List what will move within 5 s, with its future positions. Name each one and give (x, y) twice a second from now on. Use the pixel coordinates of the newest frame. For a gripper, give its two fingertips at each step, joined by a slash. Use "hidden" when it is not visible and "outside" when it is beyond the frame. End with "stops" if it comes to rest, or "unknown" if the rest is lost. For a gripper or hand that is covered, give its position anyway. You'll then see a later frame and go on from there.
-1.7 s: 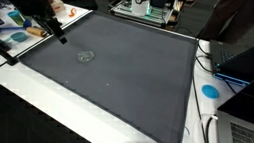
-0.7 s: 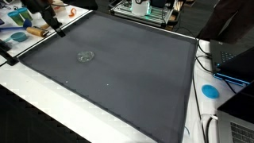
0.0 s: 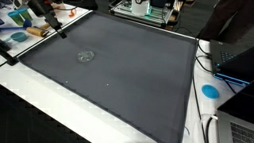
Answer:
gripper: (65, 38)/(66, 38) (65, 39)/(66, 39) (64, 39)/(66, 38) (64, 38)/(68, 37) (63, 37)/(70, 35) (61, 33)/(76, 33) (62, 31)/(82, 31) (63, 32)/(84, 30) (69, 39)/(88, 36) (78, 51)/(95, 46) (78, 56)/(94, 51)

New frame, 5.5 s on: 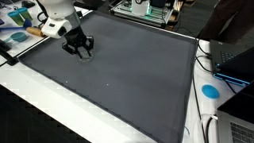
gripper: (82, 57)/(90, 55) (84, 57)/(86, 56) (84, 57)/(86, 56) (78, 57)/(90, 53) (74, 53)/(92, 48) (69, 44)/(88, 39) (60, 37)/(77, 32) (56, 34)/(69, 29) (55, 33)/(65, 29) (54, 34)/(63, 30) (54, 36)/(62, 32)

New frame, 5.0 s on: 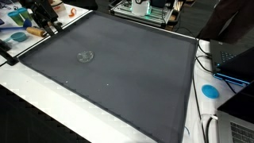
gripper: (54, 36)/(62, 32) (52, 38)/(61, 36) (51, 40)/(62, 40) (55, 42)/(71, 44) (61, 44)/(81, 48) (66, 40)/(87, 45) (73, 39)/(95, 45) (78, 38)/(98, 45) (78, 38)/(98, 45) (78, 35)/(98, 42) (75, 33)/(95, 40)

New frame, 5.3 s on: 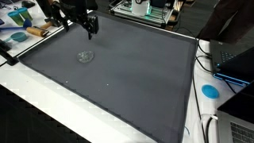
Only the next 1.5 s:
gripper: (68, 31)/(89, 38) (63, 29)/(84, 34) (64, 28)/(83, 31) (64, 28)/(83, 30)

